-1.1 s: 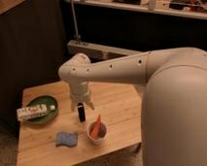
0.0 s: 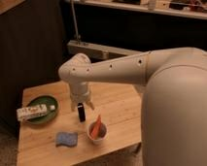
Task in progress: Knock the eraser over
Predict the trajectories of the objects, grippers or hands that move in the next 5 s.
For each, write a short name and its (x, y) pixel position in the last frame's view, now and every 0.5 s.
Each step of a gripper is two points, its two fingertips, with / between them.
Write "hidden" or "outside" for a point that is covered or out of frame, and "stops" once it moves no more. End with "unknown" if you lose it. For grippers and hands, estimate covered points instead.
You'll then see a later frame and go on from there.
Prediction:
black eraser with white stripes: (81, 112) (81, 112) (81, 112) (81, 112) (81, 112) (81, 112) (81, 112) (81, 112) (81, 112) (87, 112) (97, 111)
robot's right gripper: (73, 109)/(93, 107) (72, 109)/(93, 107) (69, 106)/(91, 103) (62, 98)/(75, 96) (58, 95)/(60, 95) (58, 97)/(60, 97) (59, 97)/(61, 97) (64, 101)/(65, 101) (65, 107)/(66, 107) (72, 106)/(74, 106) (89, 102)/(91, 102)

